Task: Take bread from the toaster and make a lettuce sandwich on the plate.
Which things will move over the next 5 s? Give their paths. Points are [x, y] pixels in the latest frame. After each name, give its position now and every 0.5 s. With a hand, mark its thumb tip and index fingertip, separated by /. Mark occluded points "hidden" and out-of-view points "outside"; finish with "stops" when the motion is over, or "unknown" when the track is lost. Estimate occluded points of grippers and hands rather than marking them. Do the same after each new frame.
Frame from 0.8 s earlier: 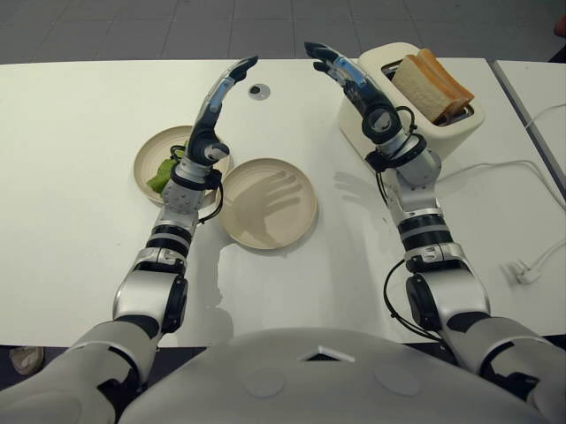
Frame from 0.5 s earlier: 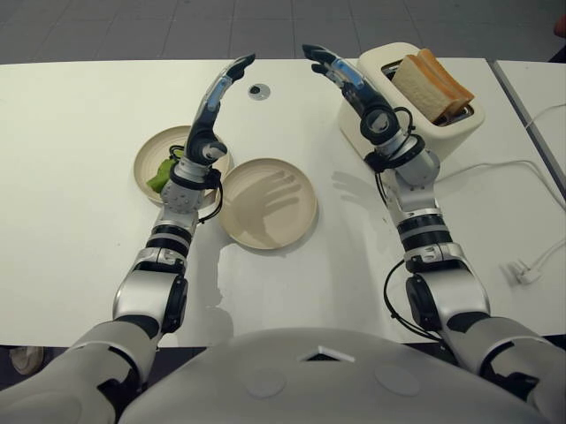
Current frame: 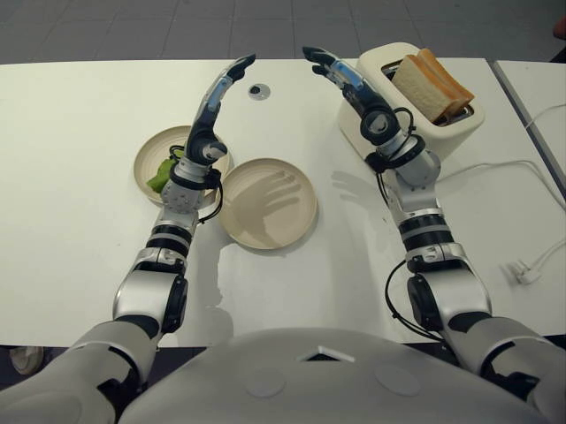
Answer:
bread slice: [440, 87] [440, 87] [440, 86] [444, 84] [466, 36] [422, 59] [325, 150] [268, 206] [270, 208] [269, 207] [267, 204]
green lettuce leaf: [178, 170] [178, 170] [178, 170] [178, 170] [178, 170] [187, 168] [202, 163] [232, 169] [267, 179] [276, 178] [280, 188]
left robot hand: [224, 149]/[256, 56] [225, 149]/[256, 55] [226, 148]/[257, 55] [226, 148]/[257, 56] [223, 152]/[233, 73] [219, 154]/[217, 101] [216, 156]/[219, 130] [237, 180]/[245, 155] [268, 215]/[284, 162] [263, 197]/[278, 158] [255, 179]/[264, 165]
right robot hand: [376, 125]/[302, 49] [421, 99]/[403, 51] [447, 84]/[459, 62] [451, 95]/[452, 69] [492, 42]/[487, 27] [459, 44]/[448, 35] [361, 115]/[342, 93] [314, 143]/[288, 112] [332, 122]/[304, 87] stops

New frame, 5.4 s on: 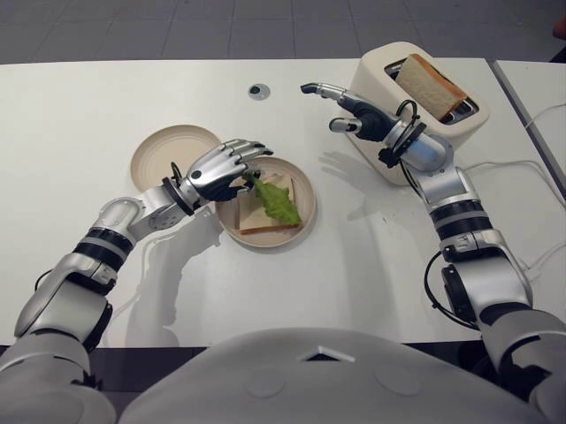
bread slice: [267, 204] [267, 204] [267, 204] [267, 204] [267, 204] [267, 204] [266, 208] [272, 215] [277, 219] [279, 198] [280, 162]
bread slice: [429, 90] [429, 90] [429, 90] [429, 67] [410, 30] [279, 173] [265, 189] [268, 198] [276, 199] [282, 180] [285, 147]
green lettuce leaf: [274, 200] [268, 197] [268, 197] [268, 197] [268, 197] [268, 197] [268, 203] [274, 211] [279, 213] [281, 194] [282, 160]
round beige plate: [265, 202] [265, 202] [265, 202] [265, 202] [265, 202] [265, 202] [263, 206] [270, 212] [276, 215] [278, 194] [279, 160]
left robot hand: [251, 185]/[259, 172] [253, 207]/[267, 152] [250, 207]/[266, 147] [245, 206]/[265, 140] [225, 210]/[255, 127] [158, 243]/[224, 137] [231, 261]/[286, 203] [260, 257]/[298, 213] [251, 256]/[268, 232] [247, 248]/[251, 239] [253, 193]/[262, 141]
right robot hand: [330, 125]/[301, 88] [328, 128]/[300, 90] [384, 122]/[384, 83] [436, 87]/[452, 57] [446, 27]/[451, 19] [292, 150]/[303, 131] [273, 167]/[283, 150] [281, 147]/[289, 109] [320, 166]/[318, 135] [328, 217]/[320, 208] [342, 158]/[326, 124]

